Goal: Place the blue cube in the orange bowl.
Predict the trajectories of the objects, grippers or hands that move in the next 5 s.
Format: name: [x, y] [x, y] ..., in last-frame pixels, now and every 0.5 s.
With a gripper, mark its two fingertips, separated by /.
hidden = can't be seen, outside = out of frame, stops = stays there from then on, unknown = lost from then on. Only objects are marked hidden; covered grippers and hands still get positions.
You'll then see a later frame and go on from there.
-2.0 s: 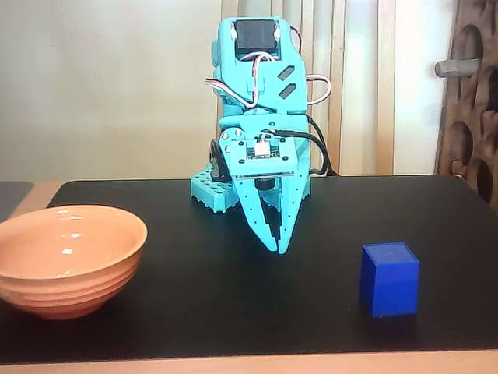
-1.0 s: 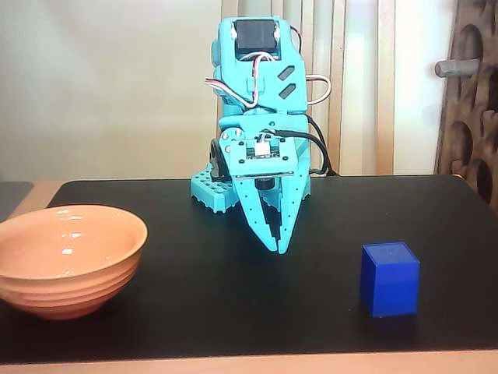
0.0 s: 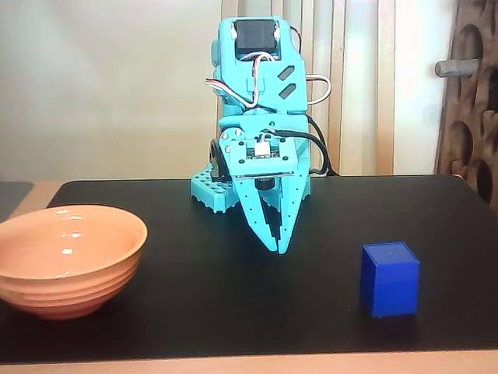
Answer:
gripper: [277, 252]/[277, 252] [278, 255]/[256, 256] [278, 253]/[200, 257] [278, 249]/[184, 254] [277, 249]/[184, 254] [279, 226]/[182, 230] [287, 181]/[181, 187] [323, 172]/[211, 185] [373, 185]/[266, 205] [424, 199]/[320, 226] [449, 207]/[345, 238]

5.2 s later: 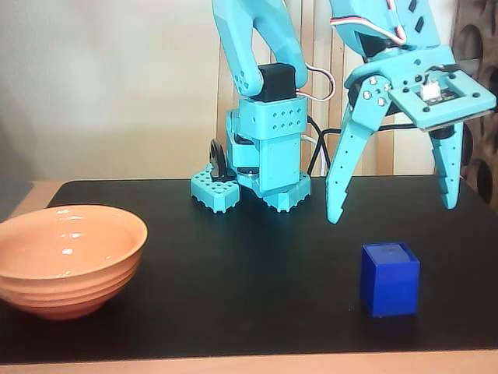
blue cube: [390, 280] [390, 280] [390, 280] [385, 279] [385, 279] [385, 279] [397, 275] [406, 273] [410, 274] [415, 274] [415, 274]
gripper: [447, 208]/[342, 239] [435, 241]/[328, 267] [431, 267]/[324, 289] [400, 277]/[300, 292] [421, 275]/[320, 296] [432, 261]/[330, 288] [436, 265]/[380, 279] [435, 265]/[390, 277] [435, 265]/[390, 277] [452, 236]/[406, 252] [447, 241]/[401, 256]

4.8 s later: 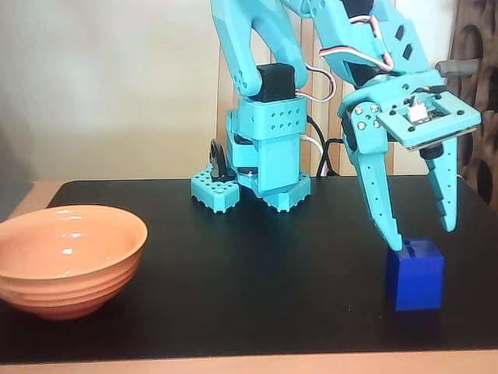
blue cube: [415, 274] [413, 274] [411, 274] [409, 273] [411, 272] [412, 271] [412, 271] [413, 271] [415, 268] [420, 230] [372, 202]
gripper: [451, 237]/[405, 253] [445, 242]/[384, 262] [443, 262]/[381, 280] [436, 271]/[375, 288] [437, 271]/[394, 283] [437, 271]/[395, 283] [437, 271]/[395, 283] [437, 271]/[396, 282] [439, 267]/[398, 279] [461, 220]/[419, 237] [396, 198]/[348, 214]

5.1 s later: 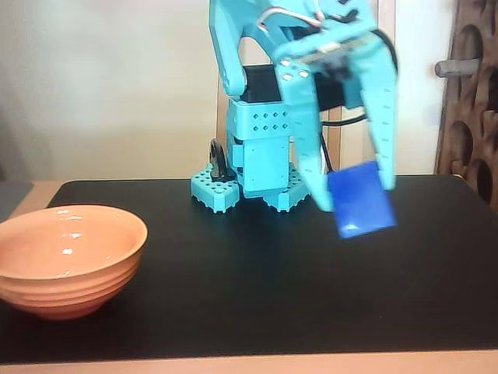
blue cube: [360, 199] [267, 195] [174, 184] [106, 172] [82, 186] [75, 211] [74, 235] [72, 253] [66, 255] [62, 257] [62, 257]
gripper: [387, 197]/[338, 213] [287, 201]/[242, 209] [187, 182]/[148, 186] [114, 171]/[84, 171] [95, 191]/[67, 188] [78, 215]/[55, 209] [75, 241]/[53, 233] [74, 267]/[53, 257] [67, 273]/[46, 263] [67, 273]/[44, 263] [68, 271]/[30, 253]

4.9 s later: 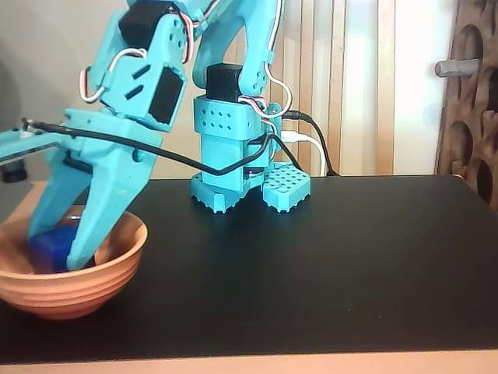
gripper: [68, 271]/[31, 254] [63, 261]/[23, 245] [51, 185]/outside [141, 129]/[63, 138] [271, 138]/[174, 155] [317, 174]/[224, 192] [307, 210]/[221, 225] [300, 243]/[218, 256] [287, 253]/[213, 259] [285, 254]/[263, 256] [285, 251]/[285, 251]

